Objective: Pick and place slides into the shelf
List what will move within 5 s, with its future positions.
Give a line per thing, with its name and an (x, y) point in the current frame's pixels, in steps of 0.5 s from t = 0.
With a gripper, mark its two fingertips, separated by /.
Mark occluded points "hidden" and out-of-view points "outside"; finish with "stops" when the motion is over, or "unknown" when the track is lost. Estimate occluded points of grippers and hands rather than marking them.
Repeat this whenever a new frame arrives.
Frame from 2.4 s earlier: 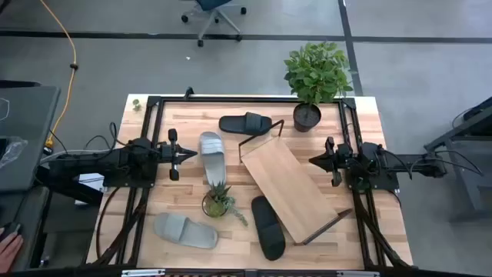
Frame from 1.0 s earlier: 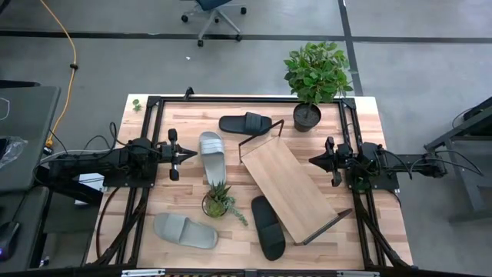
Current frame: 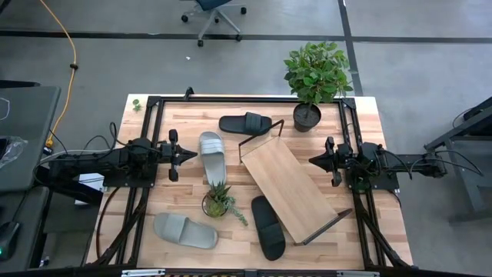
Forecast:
robot's left gripper: (198, 155)/(198, 155) (198, 155)/(198, 155) (198, 152)/(198, 152) (187, 132)/(187, 132) (182, 131)/(182, 131) (197, 119)/(197, 119) (200, 105)/(200, 105) (207, 117)/(207, 117) (211, 126)/(211, 129) (212, 137)/(211, 142) (211, 141)/(211, 147)
robot's right gripper: (309, 161)/(309, 161) (309, 160)/(309, 160) (310, 153)/(310, 153) (325, 131)/(325, 131) (316, 134)/(316, 134) (310, 136)/(310, 136) (310, 137)/(310, 137) (309, 138)/(309, 138) (309, 139)/(309, 139) (305, 142)/(305, 142) (300, 149)/(300, 149)

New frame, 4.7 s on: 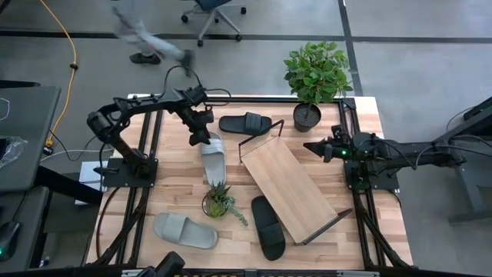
light gray slide sandal: (213, 160) (213, 160) (213, 160) (213, 161) (214, 162) (212, 159) (212, 138) (211, 105) (222, 108) (233, 110) (247, 116)
robot's left gripper: (210, 139)/(210, 144) (211, 140)/(210, 148) (211, 142)/(210, 149) (211, 145)/(211, 150) (211, 147)/(211, 148) (208, 148)/(208, 148) (210, 125)/(210, 125) (204, 102)/(204, 102) (200, 89)/(201, 89) (209, 100)/(209, 100) (235, 123)/(235, 123)
robot's right gripper: (303, 145)/(303, 145) (300, 149)/(300, 149) (300, 147)/(300, 147) (300, 146)/(300, 146) (300, 145)/(300, 145) (300, 145)/(300, 145) (300, 147)/(300, 147) (300, 148)/(300, 148) (300, 149)/(300, 149) (308, 147)/(308, 147) (322, 143)/(320, 141)

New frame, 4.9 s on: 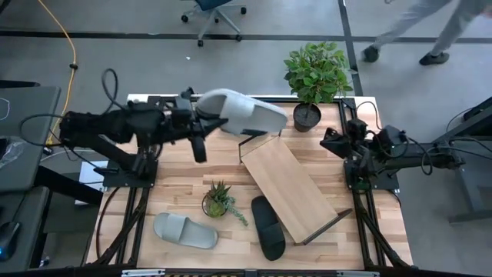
light gray slide sandal: (242, 112) (268, 130) (271, 130) (275, 134) (277, 136) (276, 135) (276, 134) (281, 132) (289, 134) (284, 158) (281, 161)
robot's left gripper: (229, 118)/(229, 118) (254, 136)/(254, 136) (257, 136)/(257, 136) (262, 141)/(262, 141) (264, 142)/(264, 142) (264, 141)/(264, 141) (263, 140)/(263, 141) (261, 142)/(264, 147) (255, 136)/(258, 143) (251, 135)/(253, 142) (251, 138)/(253, 145)
robot's right gripper: (321, 143)/(320, 143) (324, 144)/(316, 138) (318, 146)/(311, 139) (317, 144)/(310, 136) (313, 145)/(307, 137) (310, 142)/(306, 138) (309, 141)/(307, 138) (315, 134)/(314, 132) (319, 140)/(318, 139) (313, 155)/(313, 155) (307, 160)/(307, 160)

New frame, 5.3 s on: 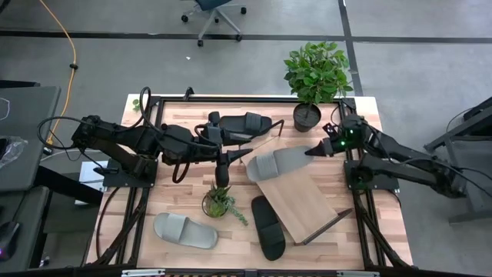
light gray slide sandal: (280, 163) (278, 159) (276, 156) stops
robot's right gripper: (305, 153)/(305, 153) (302, 148)/(302, 148) (297, 145)/(298, 145) (297, 143)/(298, 143) (297, 142)/(297, 142) (296, 140)/(298, 141) (296, 137)/(299, 137) (298, 132)/(301, 132) (300, 136)/(303, 136) (298, 144)/(302, 144) (304, 142)/(305, 142)

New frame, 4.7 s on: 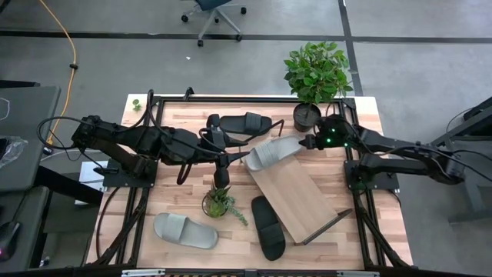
robot's left gripper: (249, 145)/(250, 152) (249, 145)/(250, 153) (248, 148)/(249, 155) (248, 148)/(249, 155) (249, 149)/(249, 157) (249, 150)/(249, 157) (248, 151)/(249, 158) (248, 152)/(249, 160) (225, 132)/(226, 139) (193, 164)/(191, 170) (164, 178)/(164, 184)
robot's right gripper: (299, 142)/(302, 142) (306, 141)/(306, 141) (305, 141)/(305, 141) (305, 140)/(305, 140) (304, 142)/(304, 142) (299, 143)/(299, 143) (297, 142)/(297, 142) (299, 139)/(299, 139) (297, 148)/(297, 148) (296, 156)/(296, 156) (296, 158)/(296, 158)

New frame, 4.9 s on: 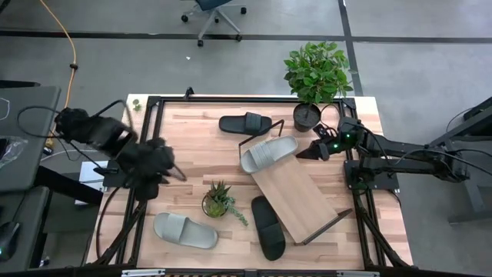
robot's left gripper: (168, 178)/(168, 184) (162, 189)/(164, 194) (172, 214)/(173, 220) (174, 218)/(177, 224) (180, 228)/(183, 232) (187, 225)/(191, 229) (182, 230)/(186, 234) (180, 226)/(184, 230) stops
robot's right gripper: (296, 156)/(296, 156) (298, 161)/(298, 161) (298, 162)/(298, 162) (295, 155)/(295, 155) (295, 154)/(295, 154) (298, 162)/(298, 162) (300, 167)/(300, 167) stops

